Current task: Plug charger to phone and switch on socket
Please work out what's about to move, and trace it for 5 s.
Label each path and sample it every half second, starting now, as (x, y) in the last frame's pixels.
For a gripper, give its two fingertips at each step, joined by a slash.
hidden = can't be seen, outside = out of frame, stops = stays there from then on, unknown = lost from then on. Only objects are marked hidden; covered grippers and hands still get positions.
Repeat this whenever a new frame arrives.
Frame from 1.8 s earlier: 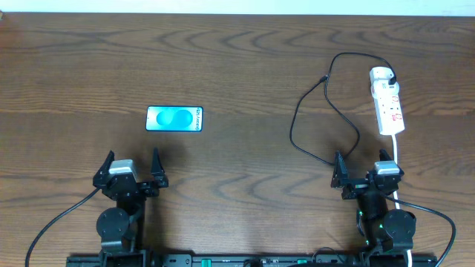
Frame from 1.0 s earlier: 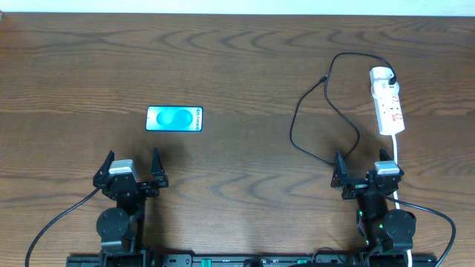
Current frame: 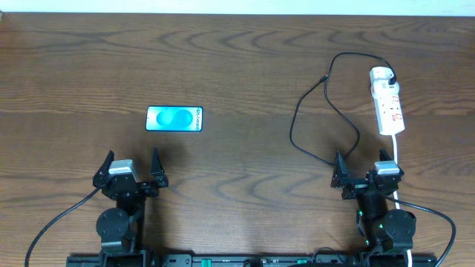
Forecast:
robot's left gripper: (114, 153)/(155, 149) (115, 153)/(155, 149) (121, 158)/(159, 154) (119, 155)/(158, 152) (115, 154)/(156, 151) (119, 143)/(159, 139) (114, 128)/(155, 124) (113, 128)/(154, 124) (117, 118)/(158, 114) (129, 117)/(167, 115) (128, 114)/(165, 108)

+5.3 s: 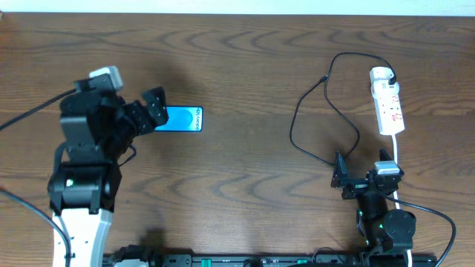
robot's left gripper: (125, 100)/(162, 89) (156, 99)/(193, 84) (158, 99)/(189, 79) (152, 102)/(178, 77) (156, 96)/(180, 69) (160, 116)/(175, 87) (167, 128)/(176, 98) (169, 131)/(178, 102) (169, 131)/(177, 104) (170, 131)/(180, 106) (169, 131)/(182, 112)

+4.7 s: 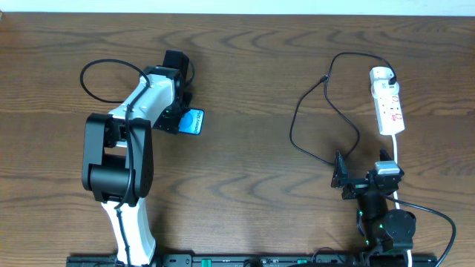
blue-screen smartphone: (175, 119) (177, 120) (179, 122) (181, 126) (186, 129) (205, 132) (220, 133) (227, 133) (234, 133) stops
robot's left gripper: (171, 130)/(180, 109) (169, 132)/(185, 114) (171, 134)/(187, 118) (173, 138)/(192, 124) (176, 138)/(197, 124) (200, 141)/(219, 125) (215, 142)/(232, 124) (219, 141)/(235, 123) (229, 138)/(242, 118) stops

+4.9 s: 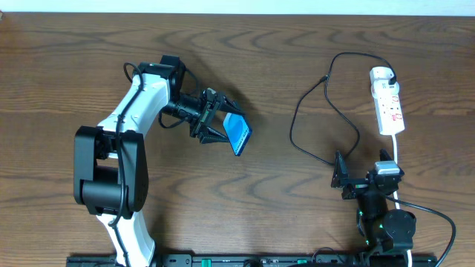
robot's right gripper: (339, 153)/(379, 150) (339, 153)/(379, 150) (339, 153)/(379, 150) (339, 153)/(379, 150) (339, 153)/(379, 150) (339, 153)/(379, 150) (339, 153)/(379, 150) (339, 153)/(379, 150) (332, 153)/(352, 155) (331, 157)/(352, 166) (315, 142)/(335, 154)

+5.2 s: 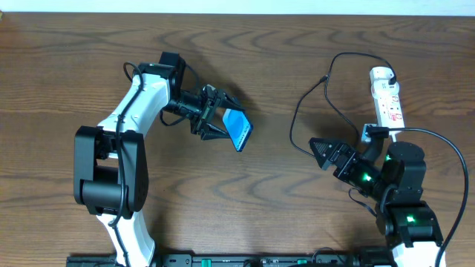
blue-screen smartphone: (237, 128) (239, 125) (241, 122) (244, 121) (251, 125) (258, 130) (258, 131) (258, 130) (259, 128) (259, 126) (256, 122)
robot's left gripper: (232, 133)/(243, 111) (231, 126)/(243, 105) (230, 123)/(242, 101) (238, 126)/(252, 105) (245, 131)/(260, 111) (252, 136)/(269, 118) (252, 136)/(269, 118) (251, 137)/(269, 117) (235, 119)/(251, 92) (209, 132)/(221, 106) (190, 154)/(211, 157)
robot's right gripper: (312, 141)/(331, 153) (297, 147)/(319, 155) (270, 144)/(299, 146) (251, 130)/(277, 134) (253, 129)/(270, 135) (255, 132)/(264, 136) (260, 136)/(262, 137) (262, 137)/(262, 137) (261, 138)/(261, 138) (265, 135)/(265, 135) (261, 130)/(261, 130)

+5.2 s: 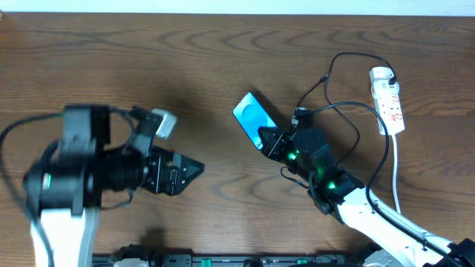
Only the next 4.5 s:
blue-screen smartphone: (255, 121) (255, 121) (255, 120) (253, 117) (252, 114) (255, 112) (248, 117) (244, 117) (242, 115) (241, 114)
robot's left gripper: (176, 155)/(203, 167) (154, 162)/(182, 149) (179, 153)/(197, 129) (202, 137)/(214, 118) (201, 123)/(209, 105) (209, 130)/(216, 111) (219, 123)/(226, 99) (225, 116)/(231, 93) (234, 112)/(240, 92) (238, 113)/(243, 97)
robot's right gripper: (261, 130)/(261, 130) (260, 130)/(260, 130) (261, 129)/(261, 129) (260, 130)/(260, 130) (262, 119)/(262, 119) (269, 125)/(269, 125) (254, 129)/(254, 129) (251, 128)/(251, 128) (249, 127)/(249, 127) (247, 126)/(247, 126)

